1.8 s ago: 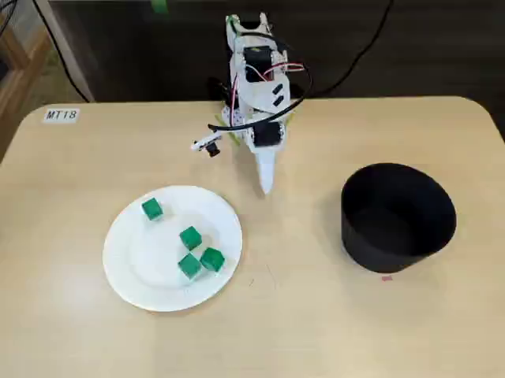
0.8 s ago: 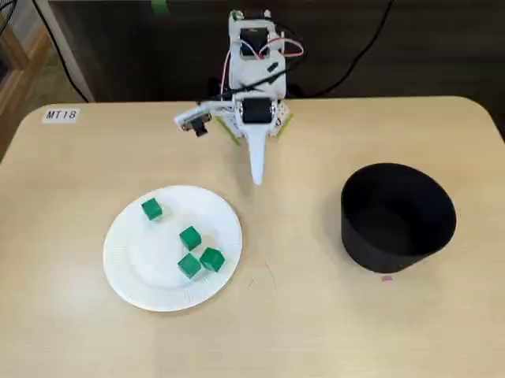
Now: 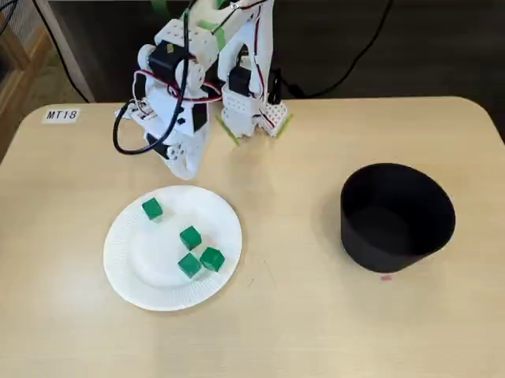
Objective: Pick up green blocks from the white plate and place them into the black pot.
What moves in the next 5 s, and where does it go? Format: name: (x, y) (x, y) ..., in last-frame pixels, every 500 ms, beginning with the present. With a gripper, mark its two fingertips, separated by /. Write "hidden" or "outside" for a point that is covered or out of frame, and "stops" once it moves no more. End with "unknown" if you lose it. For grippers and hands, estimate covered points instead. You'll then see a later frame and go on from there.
green block: (152, 209) (152, 209) (152, 209) (157, 206) (160, 220) (262, 212) (388, 197) (399, 218) (389, 235) stops
gripper: (187, 178)/(187, 178) (172, 187)/(144, 209) (168, 193)/(137, 220) (166, 196)/(157, 203) (153, 221)/(144, 228) (326, 193)/(332, 194) (411, 198)/(422, 197) (374, 208)/(400, 211) (255, 209)/(255, 209) (201, 196)/(201, 196) (200, 194)/(179, 212)

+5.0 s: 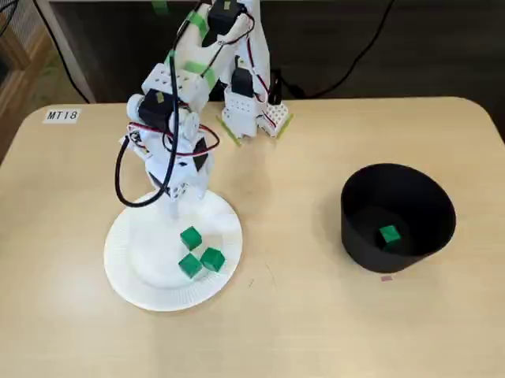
green block: (190, 238) (191, 238) (193, 239) (203, 230) (299, 203) (410, 198) (395, 217) (392, 218) stops
gripper: (200, 194)/(179, 212) (200, 210)/(175, 233) (201, 229)/(184, 245) (190, 241)/(181, 249) (327, 197)/(332, 199) (420, 211)/(431, 211) (385, 215)/(417, 225) (308, 207)/(308, 207) (221, 223)/(221, 223) (192, 222)/(192, 222) (195, 231)/(184, 255)

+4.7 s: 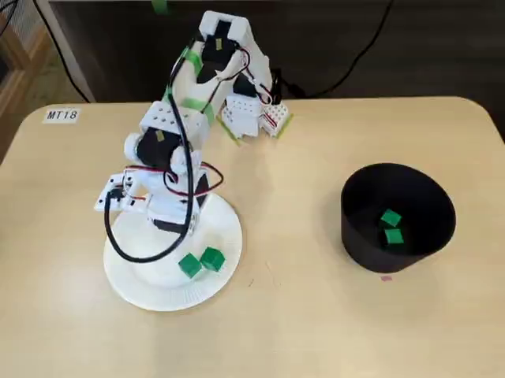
green block: (394, 238) (394, 238) (394, 238) (394, 238) (394, 238) (394, 238) (394, 238) (408, 231) stops
green block: (189, 265) (190, 266) (190, 267) (190, 268) (176, 247) (395, 167) (392, 205) (376, 231) stops
gripper: (195, 225)/(195, 225) (194, 236)/(178, 267) (201, 248)/(183, 279) (194, 260)/(187, 270) (186, 248)/(182, 258) (385, 177)/(400, 178) (396, 208)/(408, 209) (396, 204)/(420, 206) (253, 215)/(253, 215) (201, 237)/(201, 237) (213, 246)/(213, 246)

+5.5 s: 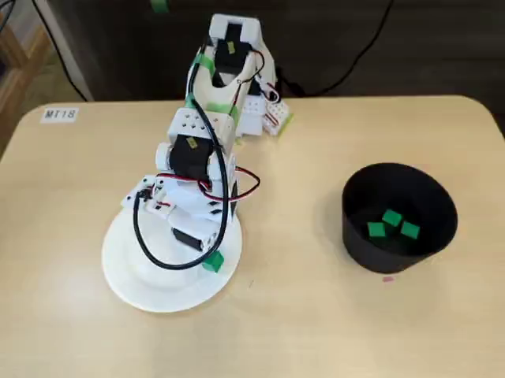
green block: (211, 259) (211, 259) (211, 259) (211, 259) (211, 259) (211, 260) (209, 261) (207, 264) (200, 258) (319, 221) (407, 200)
gripper: (214, 248)/(196, 273) (208, 250)/(181, 282) (209, 246)/(188, 270) (197, 217)/(197, 217) (220, 252)/(220, 252) (221, 238)/(202, 261) (212, 253)/(191, 276) (209, 263)/(201, 270) (208, 259)/(202, 266) (409, 189)/(418, 188) (413, 202)/(426, 200)

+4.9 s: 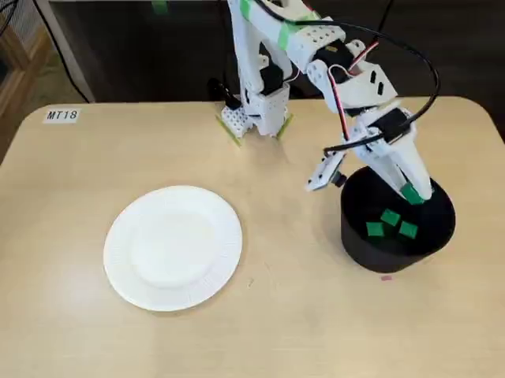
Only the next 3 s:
green block: (376, 231) (364, 228) stops
green block: (413, 192) (382, 234) stops
gripper: (417, 199)/(427, 198) (397, 202)/(456, 196) (274, 184)/(274, 184) (275, 187)/(275, 187) (272, 193)/(272, 193) (274, 194)/(274, 194) (277, 197)/(277, 197)

